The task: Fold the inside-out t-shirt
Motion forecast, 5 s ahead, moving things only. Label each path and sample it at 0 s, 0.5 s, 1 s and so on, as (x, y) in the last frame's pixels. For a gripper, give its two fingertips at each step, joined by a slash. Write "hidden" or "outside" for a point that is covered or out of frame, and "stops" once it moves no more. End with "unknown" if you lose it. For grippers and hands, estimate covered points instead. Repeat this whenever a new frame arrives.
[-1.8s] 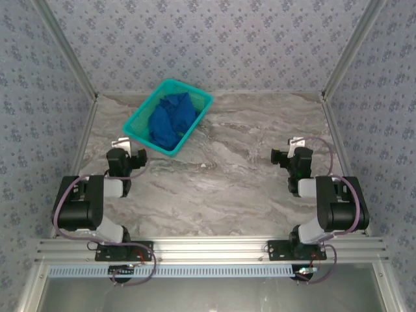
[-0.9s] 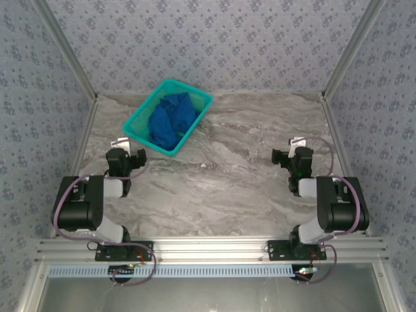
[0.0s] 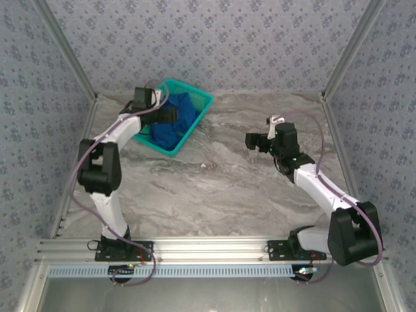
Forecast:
teal plastic basket: (168, 117) (173, 117) (175, 116) (175, 116) (169, 114) (141, 115) (122, 116) stops
blue t-shirt: (172, 120) (177, 117) (215, 113) (239, 129) (240, 140) (240, 140) (239, 140) (242, 141) (249, 142) (255, 144) (257, 144)
robot's left gripper: (154, 115)/(173, 114) (179, 113)/(181, 113) (221, 84)/(222, 84) (213, 112)/(231, 121) (188, 118)/(202, 123) (167, 122)/(174, 122) (152, 112)/(169, 111) (206, 126)/(218, 133) (227, 124)/(232, 137) (208, 125)/(217, 132) (219, 136)/(219, 136)
robot's right gripper: (250, 135)/(271, 134) (250, 140)/(272, 140) (262, 138)/(286, 140) (277, 140)/(301, 145) (264, 145)/(287, 147) (254, 145)/(275, 146) (237, 157)/(256, 154) (265, 149)/(266, 149) (282, 137)/(283, 137) (306, 128)/(306, 128) (300, 119)/(300, 120)

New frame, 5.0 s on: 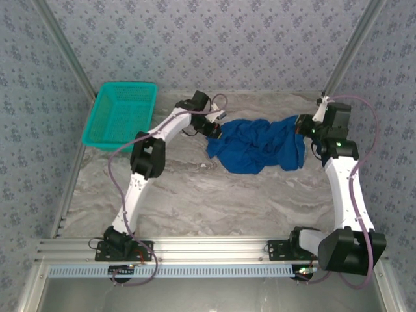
blue t-shirt: (257, 144) (239, 116) (240, 127) (252, 157) (256, 165) (258, 167) (258, 162) (253, 152) (230, 141) (221, 156) (212, 168)
robot's left gripper: (219, 136)/(219, 136) (152, 83)/(152, 83) (153, 119)/(153, 119) (153, 143)/(169, 145) (247, 165)/(251, 176) (268, 159)/(273, 171) (267, 155)/(269, 157) (216, 105)/(216, 105) (185, 107)/(185, 107) (167, 71)/(167, 71) (178, 76)/(190, 81)
robot's right gripper: (300, 119)/(300, 119) (334, 89)/(335, 89) (322, 97)/(323, 97) (298, 96)/(298, 96) (289, 106)/(290, 106) (293, 107)/(293, 107) (295, 107)/(296, 107) (309, 98)/(309, 98) (342, 97)/(343, 96) (316, 74)/(317, 74) (274, 95)/(284, 95)

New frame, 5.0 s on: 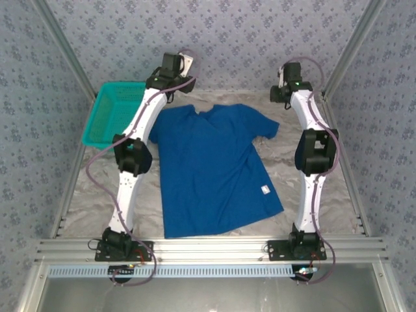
blue t-shirt: (212, 168) (211, 164) (211, 164) (222, 155) (221, 154) (221, 153) stops
robot's left gripper: (178, 76)/(190, 81) (187, 109)/(200, 113) (176, 160)/(189, 161) (189, 145)/(202, 146) (187, 158)/(200, 161) (228, 201)/(231, 214) (228, 205)/(229, 215) (227, 203)/(227, 203) (231, 193)/(231, 193) (228, 184)/(228, 184) (227, 169)/(227, 169)
robot's right gripper: (275, 94)/(284, 94) (237, 124)/(249, 123) (240, 161)/(250, 161) (258, 151)/(264, 153) (255, 137)/(265, 139) (266, 148)/(277, 151) (266, 152)/(278, 155) (266, 153)/(278, 156) (261, 158)/(273, 160) (253, 165)/(264, 165) (232, 184)/(240, 179)

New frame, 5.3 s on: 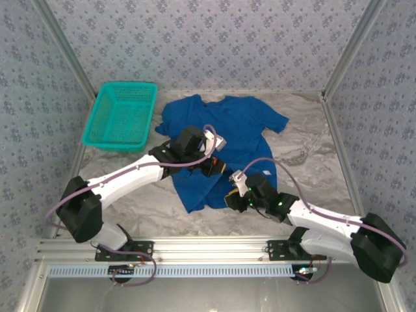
blue t-shirt: (221, 150) (222, 145) (221, 144) (220, 143) (219, 143) (218, 143) (218, 141) (220, 139) (221, 135) stops
robot's left gripper: (224, 167)/(224, 167) (225, 154)/(225, 154) (224, 149)/(224, 149) (237, 141)/(237, 141) (228, 133)/(228, 133) (223, 140)/(223, 140) (227, 151)/(227, 151) (239, 154)/(239, 154) (244, 163)/(244, 163) (245, 162)/(245, 162) (234, 143)/(234, 143)
robot's right gripper: (226, 197)/(230, 194) (217, 182)/(221, 179) (212, 161)/(217, 158) (200, 152)/(206, 149) (188, 168)/(195, 164) (195, 158)/(202, 154) (207, 148)/(216, 146) (204, 142)/(214, 141) (206, 135)/(219, 137) (205, 129)/(220, 131) (210, 134)/(213, 134)

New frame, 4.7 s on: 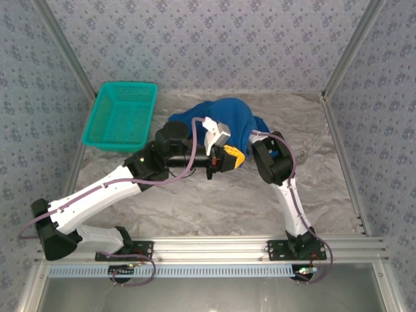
blue t-shirt: (221, 131) (219, 134) (219, 136) (223, 134) (220, 145) (228, 153) (226, 145) (232, 140) (231, 148) (227, 155) (223, 155)
robot's left gripper: (244, 158)/(244, 158) (223, 135)/(223, 135) (162, 99)/(162, 99) (166, 119)/(166, 119) (159, 119)/(159, 119) (170, 137)/(170, 137) (179, 130)/(194, 133) (218, 140)/(219, 140) (208, 168)/(208, 168) (204, 173)/(204, 173) (193, 174)/(197, 175)
robot's right gripper: (206, 129)/(219, 131) (211, 136)/(212, 136) (223, 158)/(224, 157) (216, 144)/(216, 144) (220, 163)/(220, 163) (226, 133)/(226, 133) (222, 117)/(222, 117) (225, 114)/(225, 114) (236, 91)/(236, 91) (224, 146)/(234, 145) (232, 149)/(233, 149)

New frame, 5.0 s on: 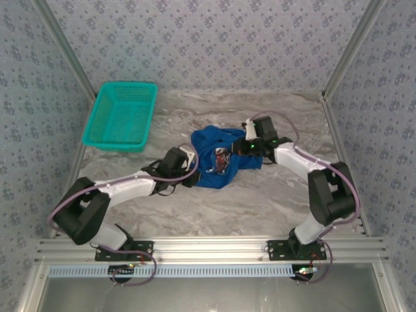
blue t-shirt: (223, 155) (222, 164) (220, 162) (218, 160) (193, 165) (191, 171) (217, 145) (234, 142) (234, 155) (230, 158) (227, 161)
robot's left gripper: (192, 173)/(197, 175) (204, 157)/(215, 161) (219, 157)/(219, 157) (194, 138)/(194, 138) (189, 134)/(189, 134) (194, 138)/(194, 138) (196, 142)/(196, 142) (207, 170)/(211, 176) (218, 146)/(229, 156) (222, 135)/(222, 135) (220, 138)/(220, 138)
robot's right gripper: (232, 149)/(233, 149) (227, 146)/(227, 146) (229, 147)/(229, 147) (252, 140)/(253, 140) (235, 138)/(248, 137) (204, 138)/(218, 138) (227, 109)/(228, 109) (234, 112)/(234, 112) (232, 122)/(232, 123) (246, 109)/(254, 111) (225, 167)/(242, 158)

